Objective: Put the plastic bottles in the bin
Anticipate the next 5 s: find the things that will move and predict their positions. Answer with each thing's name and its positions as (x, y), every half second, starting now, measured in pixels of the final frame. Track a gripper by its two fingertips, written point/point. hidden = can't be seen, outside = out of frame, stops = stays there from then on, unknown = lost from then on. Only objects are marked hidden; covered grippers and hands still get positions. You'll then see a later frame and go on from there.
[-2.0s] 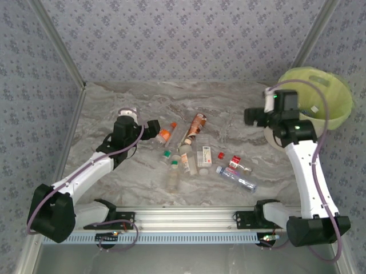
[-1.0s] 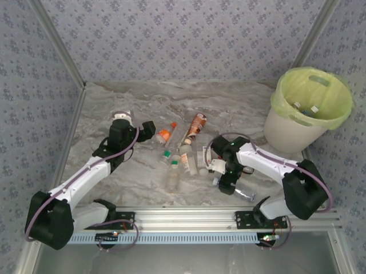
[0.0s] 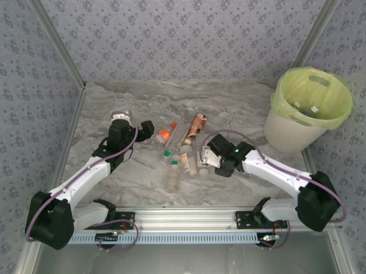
bluish clear bottle: (232, 167) (254, 128) (276, 88) hidden hidden hidden hidden (301, 112) stops
robot's left gripper: (131, 128)/(149, 123) (131, 129)/(149, 123) (131, 129)/(149, 122) (131, 129)/(148, 123) (131, 129)/(148, 123) (130, 131)/(147, 124) (130, 132)/(147, 125) (132, 138)/(149, 130) stops
robot's right gripper: (221, 170)/(224, 161) (233, 121)/(242, 116) (266, 80)/(278, 77) (295, 70)/(309, 69) (298, 80)/(318, 80) (302, 76)/(330, 80) (269, 86)/(296, 86) (226, 144)/(240, 129) (231, 170)/(240, 154) (236, 170)/(242, 154) (236, 165)/(240, 154)

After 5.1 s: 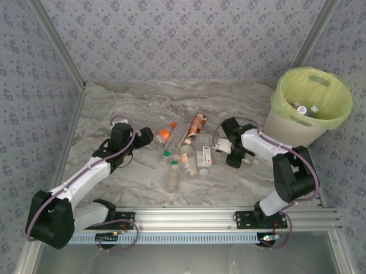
red-capped cola bottle: (236, 156) (255, 131) (274, 105) (294, 87) (307, 85) hidden hidden hidden hidden hidden hidden
clear bottle with green neck band: (173, 174) (173, 174) (173, 174) (173, 174) (173, 174) (173, 174) (174, 174) (175, 174) (177, 174) (176, 167) (178, 144)
robot's left gripper: (132, 140)/(149, 132) (136, 139)/(152, 132) (150, 143)/(168, 141) (154, 146)/(171, 146) (158, 156)/(176, 157) (159, 167)/(178, 172) (161, 173)/(181, 181) (163, 177)/(182, 185) (167, 180)/(180, 185) (165, 177)/(176, 181) (163, 143)/(173, 147)
robot's right gripper: (234, 163)/(239, 152) (229, 136)/(236, 125) (252, 99)/(265, 92) (288, 78)/(307, 76) (300, 81)/(319, 81) (309, 90)/(337, 94) (300, 85)/(324, 98) (259, 96)/(279, 104) (257, 103)/(278, 111) (256, 103)/(276, 112) (234, 106)/(251, 112)

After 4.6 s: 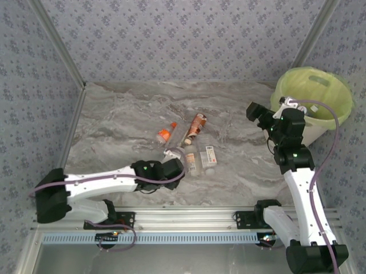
clear bottle with green neck band: (176, 166) (178, 139) (181, 122) (186, 121) (192, 119) (225, 108) (278, 83) (306, 89) (311, 94) hidden hidden
robot's left gripper: (165, 171)/(176, 176) (164, 135)/(174, 140) (177, 125)/(184, 131) (183, 125)/(189, 132) (181, 122)/(192, 134) (161, 118)/(178, 127) (152, 120)/(171, 126) (152, 123)/(170, 128) (146, 127)/(166, 128) (137, 131)/(157, 127) (143, 134)/(162, 136)
robot's right gripper: (253, 104)/(273, 113) (226, 108)/(244, 112) (191, 108)/(203, 110) (182, 107)/(192, 107) (187, 106)/(192, 106) (226, 92)/(233, 94) (285, 69)/(294, 73) (321, 77)/(328, 83) (311, 75)/(325, 91) (304, 80)/(321, 98) (271, 85)/(292, 96)

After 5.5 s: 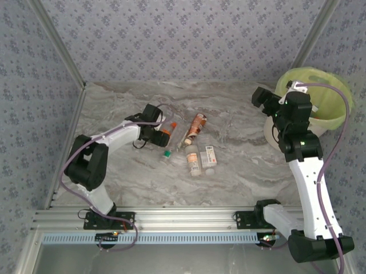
orange-capped bottle: (164, 136) (164, 132) (163, 126) (167, 118) (176, 118) (180, 118) (184, 118) (248, 84) hidden hidden hidden
robot's left gripper: (150, 136)/(164, 141) (154, 138)/(165, 143) (153, 134)/(162, 138) (161, 124)/(170, 128) (174, 125)/(180, 130) (175, 124)/(181, 129) (173, 123)/(183, 130) (165, 123)/(178, 132) (163, 125)/(177, 133) (161, 125)/(176, 132) (158, 130)/(174, 133)
robot's right gripper: (261, 90)/(283, 100) (260, 92)/(283, 102) (246, 98)/(266, 106) (211, 102)/(227, 106) (180, 96)/(192, 96) (182, 96)/(185, 96) (182, 96)/(186, 96) (246, 66)/(254, 66) (312, 54)/(320, 56) (299, 51)/(320, 57) (290, 52)/(317, 60)

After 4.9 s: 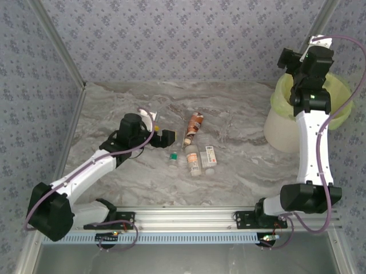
square clear bottle with green neck band: (176, 144) (176, 144) (176, 144) (176, 144) (176, 143) (176, 143) (177, 134) (180, 125) (185, 122) (190, 119) (196, 120)
robot's left gripper: (159, 129)/(175, 133) (156, 131)/(173, 131) (156, 137)/(173, 134) (161, 156)/(180, 158) (165, 161)/(178, 163) (168, 163)/(176, 164) (170, 155)/(178, 156) (175, 145)/(181, 147) (180, 141)/(186, 144) (182, 139)/(188, 142) (177, 136)/(193, 143)
robot's right gripper: (291, 51)/(318, 59) (273, 64)/(299, 71) (241, 89)/(264, 93) (236, 101)/(257, 107) (237, 101)/(258, 108) (237, 102)/(258, 108) (226, 104)/(245, 110) (202, 108)/(217, 112) (185, 105)/(199, 110) (187, 103)/(196, 106) (189, 105)/(198, 107)

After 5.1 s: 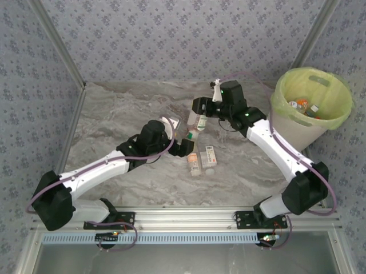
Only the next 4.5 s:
square clear bottle with green neck band: (197, 120) (262, 108) hidden hidden hidden (314, 92) (312, 96) (310, 98) stops
robot's left gripper: (176, 135)/(193, 142) (160, 127)/(179, 130) (160, 128)/(179, 130) (160, 128)/(179, 130) (160, 129)/(179, 131) (162, 131)/(181, 133) (162, 131)/(181, 132) (162, 135)/(181, 134) (164, 145)/(183, 143) (154, 147)/(174, 142)
robot's right gripper: (194, 104)/(203, 105) (254, 83)/(270, 83) (299, 65)/(315, 64) (298, 60)/(316, 60) (307, 61)/(323, 60) (303, 63)/(323, 58) (297, 61)/(323, 55) (265, 72)/(293, 69) (233, 104)/(255, 108) (198, 131)/(217, 132)

